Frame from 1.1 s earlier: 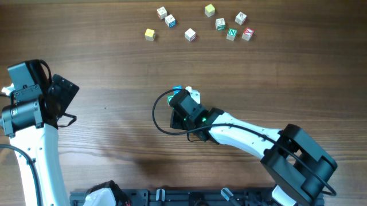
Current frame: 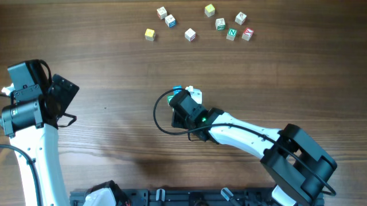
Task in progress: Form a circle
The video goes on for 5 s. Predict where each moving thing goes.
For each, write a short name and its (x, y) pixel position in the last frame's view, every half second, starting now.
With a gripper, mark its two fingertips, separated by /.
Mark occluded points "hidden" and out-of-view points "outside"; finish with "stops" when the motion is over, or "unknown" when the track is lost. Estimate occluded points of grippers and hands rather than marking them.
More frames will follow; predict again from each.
robot's left gripper: (47, 117)/(66, 89) (47, 117)/(66, 89) (47, 117)/(66, 89) (47, 117)/(66, 89) (47, 117)/(66, 89) (47, 117)/(66, 89) (47, 117)/(66, 89) (47, 117)/(66, 89) (47, 117)/(66, 89) (47, 117)/(66, 89) (51, 112)/(74, 85)
robot's right gripper: (179, 116)/(179, 116) (180, 116)/(180, 116) (181, 119)/(181, 119) (200, 109)/(229, 111) (231, 104)/(264, 101) (275, 91)/(309, 93) (282, 102)/(317, 96) (270, 103)/(298, 105) stops

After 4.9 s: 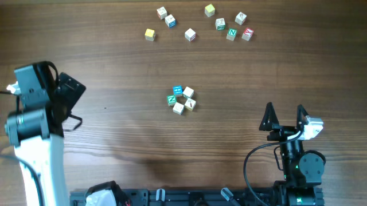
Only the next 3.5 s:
robot's left gripper: (52, 113)/(72, 86) (69, 125)/(90, 105) (92, 110)/(114, 103) (96, 112)/(121, 107) stops

